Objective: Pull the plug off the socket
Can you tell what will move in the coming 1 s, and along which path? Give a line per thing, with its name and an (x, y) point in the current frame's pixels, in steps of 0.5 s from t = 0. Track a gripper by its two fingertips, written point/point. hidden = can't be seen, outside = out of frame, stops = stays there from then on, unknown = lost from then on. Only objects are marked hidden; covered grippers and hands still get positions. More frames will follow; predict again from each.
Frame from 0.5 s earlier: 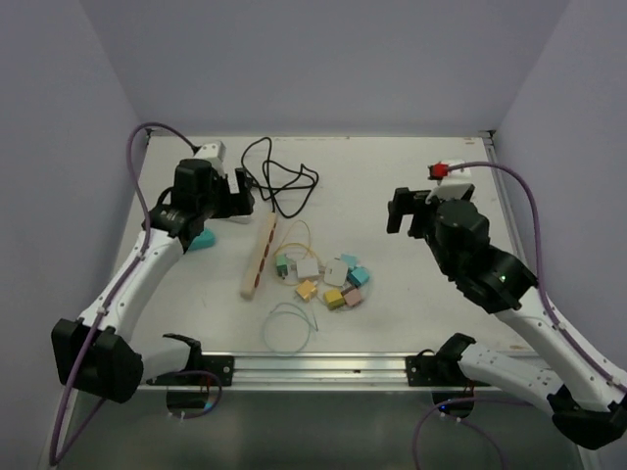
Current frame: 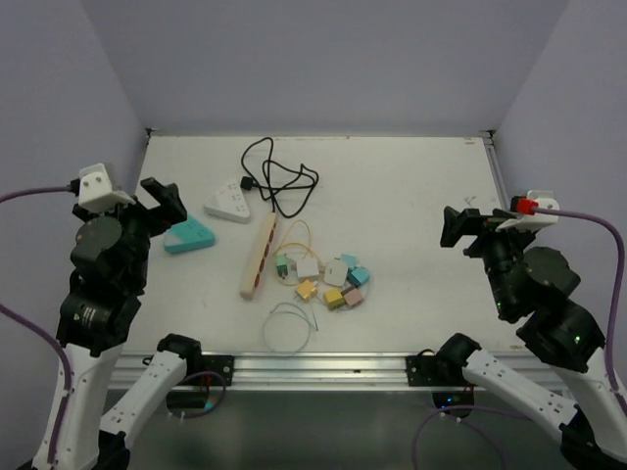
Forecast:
robot's left gripper: (133, 198)/(174, 184) (88, 241)/(129, 217) (64, 260)/(104, 229)
robot's right gripper: (446, 205)/(492, 206) (479, 230)/(525, 230) (468, 234)/(513, 233)

